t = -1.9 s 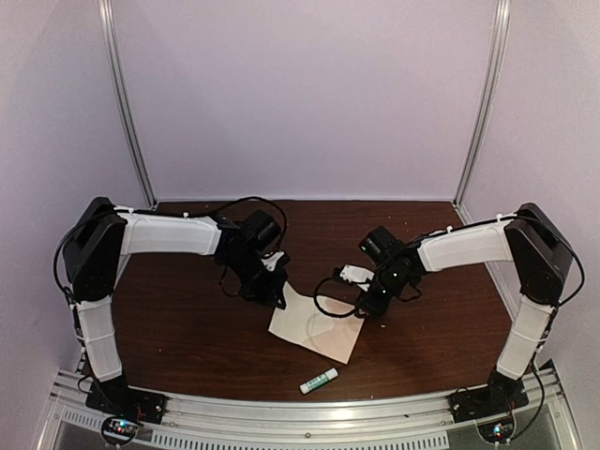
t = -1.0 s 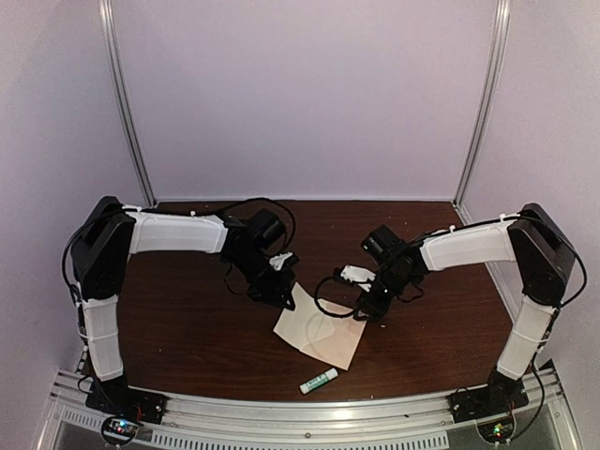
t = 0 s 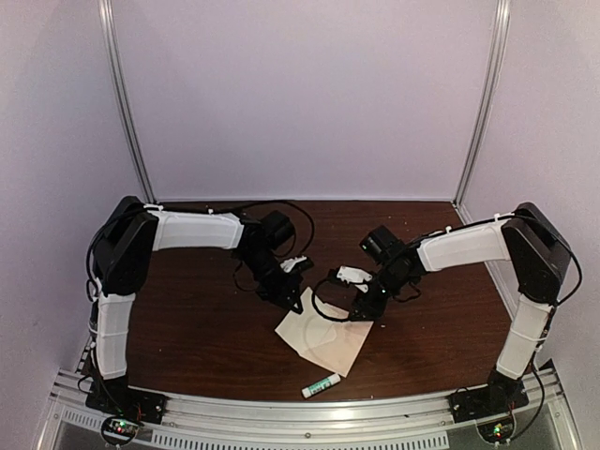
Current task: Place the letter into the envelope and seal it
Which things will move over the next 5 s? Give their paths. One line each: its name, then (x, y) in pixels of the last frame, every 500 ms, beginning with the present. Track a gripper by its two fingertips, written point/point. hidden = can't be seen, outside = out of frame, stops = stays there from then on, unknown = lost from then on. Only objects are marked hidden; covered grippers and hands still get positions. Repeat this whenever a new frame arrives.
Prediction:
folded white letter: (311, 323) (309, 319) (311, 311) (313, 310) (311, 316) (306, 325) (304, 331) (303, 322) (301, 307) (299, 301) (299, 302)
pale pink envelope: (332, 337) (331, 329) (334, 324) (337, 325) (333, 333) (329, 342) (326, 347) (327, 345) (329, 335) (330, 328) (326, 328)
green and white glue stick: (321, 385) (323, 390) (324, 391) (324, 391) (324, 391) (324, 391) (326, 395) stops
robot's left gripper: (300, 312)/(300, 312) (300, 314)/(300, 314) (297, 300)/(297, 300) (300, 300)/(300, 300) (296, 305)/(296, 305) (293, 313)/(293, 313) (288, 323)/(288, 323) (291, 315)/(291, 315) (295, 298)/(295, 298) (291, 290)/(291, 290) (291, 289)/(291, 289)
robot's right gripper: (350, 319)/(356, 304) (349, 317)/(356, 303) (355, 316)/(362, 302) (366, 320)/(374, 305) (369, 320)/(377, 306) (367, 338)/(372, 331) (366, 345)/(370, 342) (365, 347)/(367, 347) (366, 330)/(366, 330) (365, 326)/(366, 326) (363, 322)/(364, 320)

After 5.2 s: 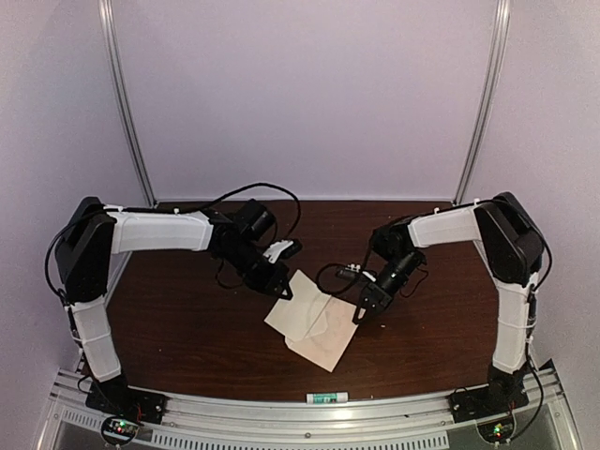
robot's right gripper: (356, 323)/(357, 321) (355, 323)/(357, 324) (356, 322)/(356, 322) (359, 313)/(359, 313) (362, 306)/(362, 306) stops

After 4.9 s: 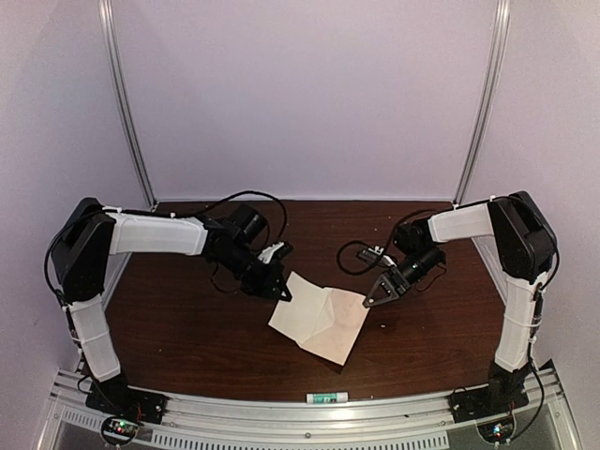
folded white letter: (302, 309) (306, 315) (307, 320) (304, 316) (309, 314) (313, 314) (316, 311) (322, 310) (323, 313) (322, 319) (322, 320)
pale pink envelope: (331, 323) (332, 327) (333, 330) (331, 329) (332, 328) (333, 326) (335, 323) (338, 319) (339, 324) (341, 333) (341, 334)
robot's left gripper: (290, 299)/(290, 299) (296, 304)/(296, 304) (296, 310)/(296, 310) (291, 302)/(291, 302) (295, 304)/(295, 304) (299, 310)/(299, 309) (304, 305)/(304, 305) (309, 306)/(309, 306) (309, 306)/(310, 306) (309, 313)/(309, 313) (309, 315)/(309, 315)
robot's right gripper: (366, 306)/(366, 306) (366, 306)/(366, 306) (368, 316)/(368, 316) (367, 315)/(367, 315) (366, 315)/(367, 315) (368, 311)/(369, 311) (370, 310)/(370, 310) (374, 302)/(374, 302) (374, 305)/(374, 306) (374, 314)/(375, 314) (375, 314)/(375, 314)

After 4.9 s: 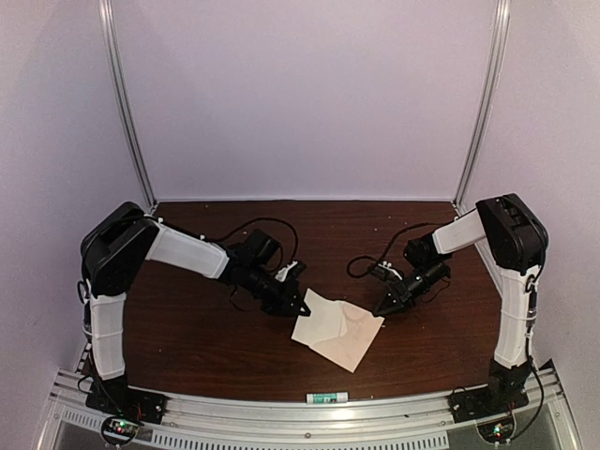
folded white letter: (322, 320) (322, 322) (328, 322) (322, 316) (320, 310) (325, 309) (328, 309) (323, 308) (319, 311) stops
pale pink envelope: (341, 334) (341, 334) (341, 333) (334, 323) (331, 314) (333, 313) (333, 312) (329, 311) (325, 313) stops
robot's left gripper: (309, 315)/(309, 315) (312, 316)/(312, 316) (318, 317)/(318, 317) (314, 317)/(314, 317) (305, 306)/(305, 306) (310, 305)/(311, 305) (321, 300)/(321, 300) (313, 305)/(315, 304) (309, 303)/(311, 302) (305, 307)/(306, 306) (302, 304)/(302, 304)
robot's right gripper: (375, 314)/(375, 314) (375, 315)/(375, 315) (375, 315)/(375, 315) (378, 303)/(380, 303) (374, 317)/(377, 316) (361, 314)/(363, 313) (359, 314)/(362, 313) (359, 314)/(362, 313) (357, 301)/(359, 299) (349, 301)/(351, 300) (348, 301)/(351, 300)

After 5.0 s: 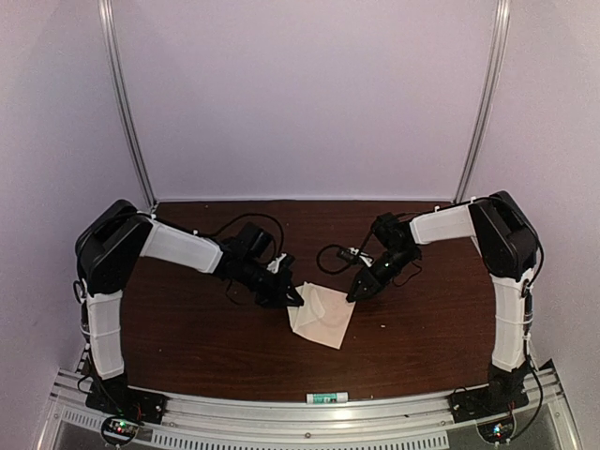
robot's right gripper: (348, 301)/(351, 300) (361, 307)/(364, 304) (358, 303)/(360, 302) (358, 303)/(361, 301) (342, 316)/(344, 313) (339, 332)/(340, 328) (339, 332)/(340, 329) (344, 328)/(346, 324) (352, 319)/(354, 315) stops

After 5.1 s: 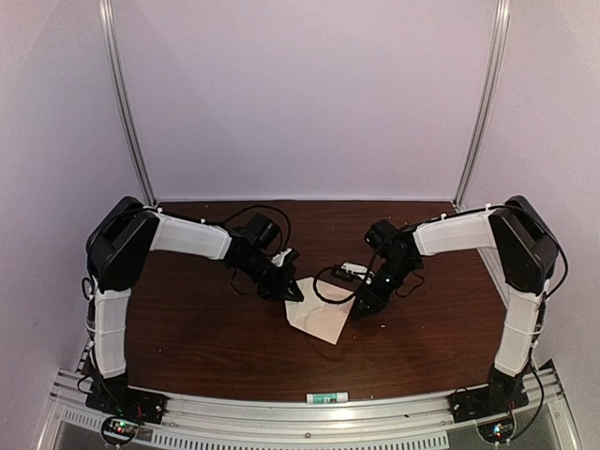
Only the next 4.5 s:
robot's right gripper: (352, 318)/(354, 314) (339, 336)/(340, 332) (337, 338)/(338, 334) (333, 340)/(334, 336) (334, 340)/(334, 336) (344, 327)/(345, 322) (347, 308)/(352, 297) stops

